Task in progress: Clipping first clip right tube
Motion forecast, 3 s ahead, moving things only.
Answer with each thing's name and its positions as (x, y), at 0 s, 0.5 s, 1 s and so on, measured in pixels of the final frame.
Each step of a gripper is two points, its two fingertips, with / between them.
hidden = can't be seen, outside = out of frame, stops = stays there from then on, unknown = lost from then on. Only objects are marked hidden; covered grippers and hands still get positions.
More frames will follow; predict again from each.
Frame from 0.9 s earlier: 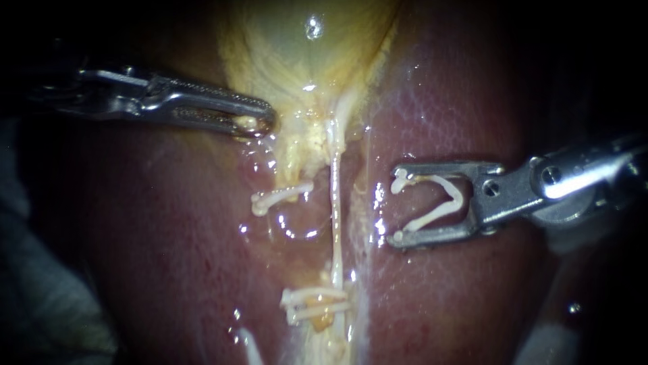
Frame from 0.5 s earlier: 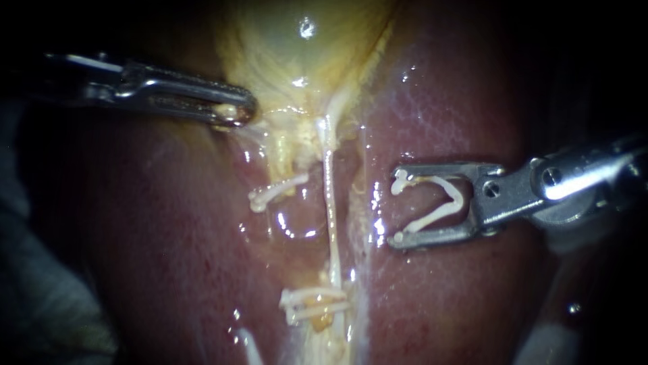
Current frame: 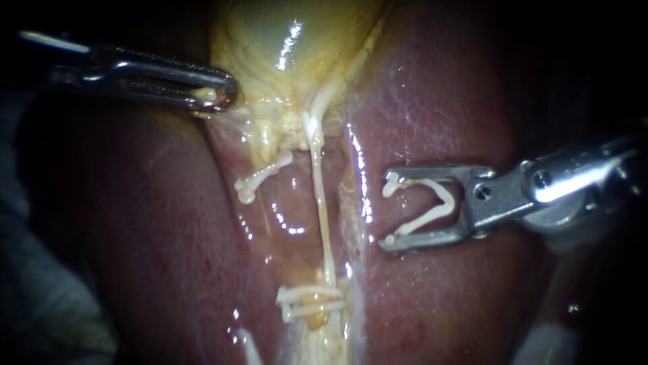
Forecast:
white surgical clip: (419, 208) (385, 230) (354, 238) (333, 247) (324, 261) (322, 267) (317, 264)
right gripper: (386, 174)/(381, 245) (353, 201)/(350, 266) (324, 214)/(318, 272) (304, 225)/(297, 280) (293, 241)/(288, 295) (287, 256)/(283, 291) (279, 263)/(277, 275)

